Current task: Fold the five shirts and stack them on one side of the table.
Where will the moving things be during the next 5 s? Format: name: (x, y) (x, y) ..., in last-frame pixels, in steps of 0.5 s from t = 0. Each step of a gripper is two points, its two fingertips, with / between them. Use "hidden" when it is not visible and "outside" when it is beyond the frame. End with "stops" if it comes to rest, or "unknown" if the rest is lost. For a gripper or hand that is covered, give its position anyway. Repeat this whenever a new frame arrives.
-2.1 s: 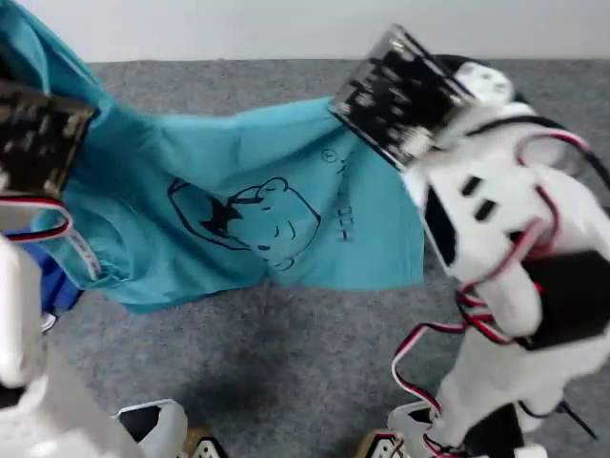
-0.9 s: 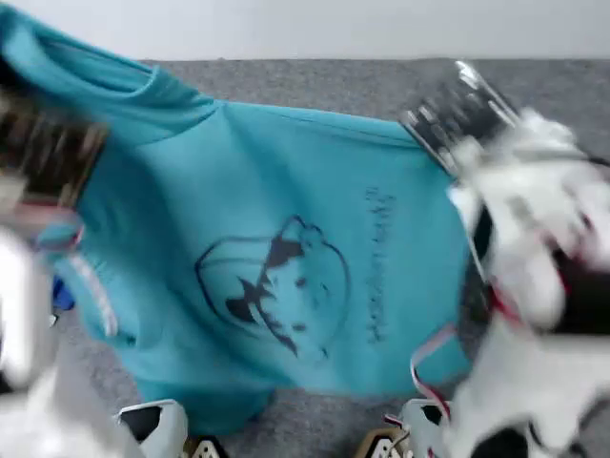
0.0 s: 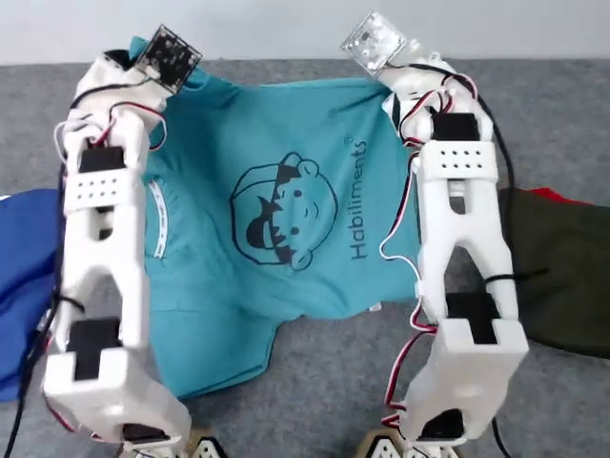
teal printed t-shirt: (262, 215) (262, 239) (262, 262) (263, 273) (265, 275) stops
left gripper: (141, 62)/(132, 61) (149, 119)/(141, 119) (157, 176)/(149, 177) (163, 221)/(160, 226) (167, 258)/(173, 268) (171, 296)/(186, 310) (162, 270)/(183, 281) (162, 240)/(186, 243) (157, 247)/(174, 250) (155, 231)/(171, 232) outside
right gripper: (396, 92)/(388, 96) (400, 133)/(392, 138) (404, 175)/(397, 179) (414, 201)/(404, 206) (428, 216)/(414, 223) (442, 231)/(424, 241) (422, 220)/(403, 228) (403, 206)/(384, 213) (404, 214)/(395, 218) (410, 206)/(397, 212) (353, 250)/(340, 259)

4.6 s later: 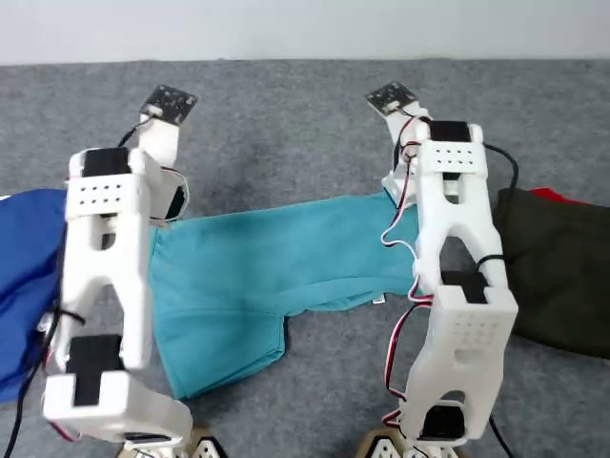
teal printed t-shirt: (267, 277) (267, 277) (267, 277) (267, 277) (268, 276) (272, 270) (281, 261) (288, 255) stops
right gripper: (411, 204)/(397, 210) (339, 261)/(325, 271) (276, 314)/(264, 328) (253, 349)/(247, 368) (240, 361)/(237, 374) (236, 344)/(233, 352) (236, 302)/(233, 309) (242, 271)/(238, 277) (252, 272)/(248, 279) (262, 272)/(256, 279) (270, 266)/(261, 276)

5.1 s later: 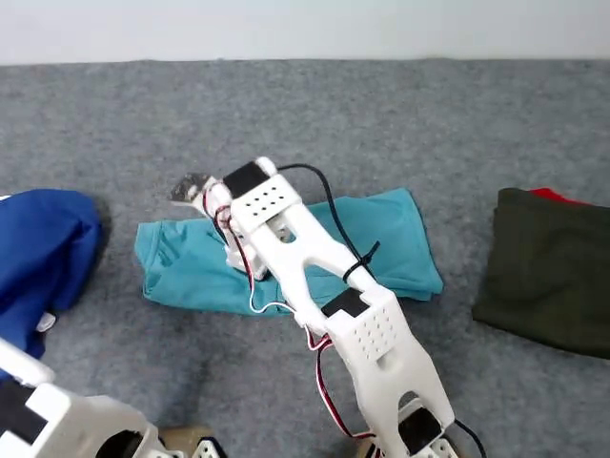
teal printed t-shirt: (290, 257) (290, 257) (290, 257) (290, 257) (318, 254) (308, 256) (272, 257) (248, 258) (243, 262) (242, 270) (240, 272)
right gripper: (272, 265)/(262, 276) (344, 216)/(328, 229) (400, 229)/(380, 239) (407, 246)/(388, 255) (437, 240)/(429, 244) (395, 226)/(387, 231) (296, 245)/(290, 251) (225, 259)/(219, 265) (218, 260)/(211, 269) (239, 253)/(229, 265) (225, 246)/(216, 256)

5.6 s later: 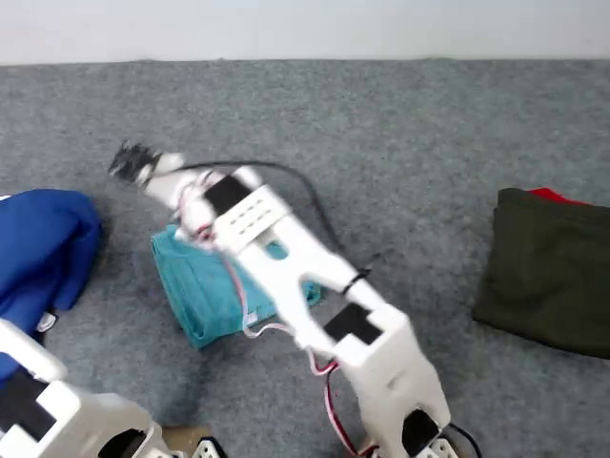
teal printed t-shirt: (236, 274) (244, 272) (246, 269) (246, 269) (245, 271) (245, 272) (245, 273) (245, 274) (244, 275) (243, 275) (258, 270)
right gripper: (208, 239)/(201, 246) (295, 226)/(289, 232) (293, 212)/(285, 219) (250, 267)/(242, 275) (220, 299)/(213, 308) (231, 275)/(224, 284) (273, 265)/(262, 276) (318, 289)/(300, 304) (313, 291)/(295, 305) (308, 294)/(290, 306) (320, 282)/(305, 293)

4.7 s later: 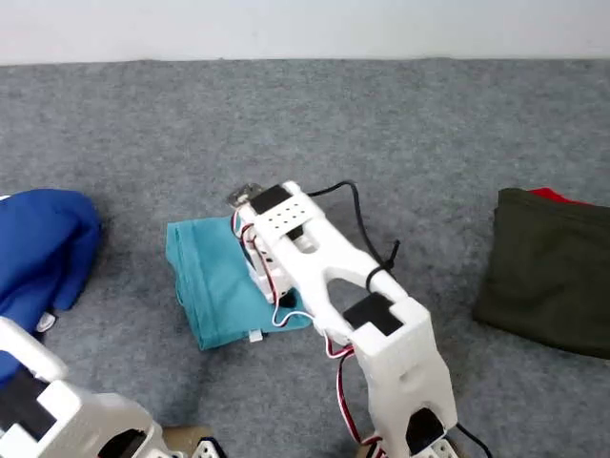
teal printed t-shirt: (243, 276) (271, 265) (303, 253) (335, 241) (335, 238) stops
right gripper: (306, 295)/(288, 306) (332, 270)/(319, 282) (363, 240)/(355, 252) (395, 210)/(391, 222) (388, 191)/(371, 203) (362, 206)/(339, 211) (307, 242)/(282, 251) (272, 255)/(254, 265) (278, 258)/(261, 268) (284, 260)/(269, 270) (284, 261)/(276, 267)

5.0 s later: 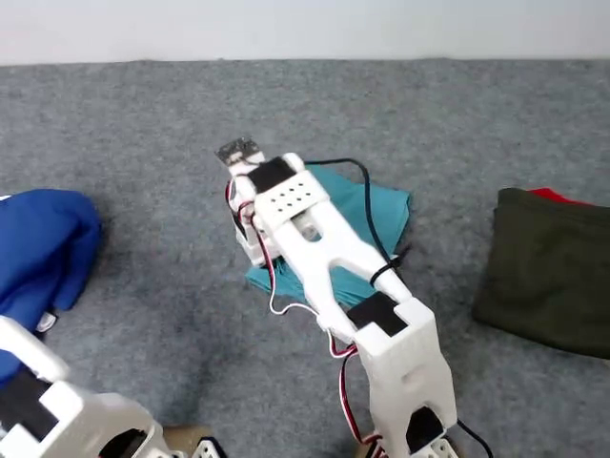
teal printed t-shirt: (331, 239) (321, 239) (321, 239) (321, 239) (321, 239) (321, 239) (322, 239) (323, 238) (336, 235) (398, 227) (483, 224)
right gripper: (284, 261)/(276, 267) (259, 261)/(247, 268) (269, 259)/(254, 268) (295, 238)/(274, 248) (324, 242)/(301, 252) (353, 247)/(327, 256) (354, 242)/(333, 248) (349, 234)/(333, 238) (355, 224)/(343, 227) (402, 210)/(392, 212) (488, 218)/(478, 217)

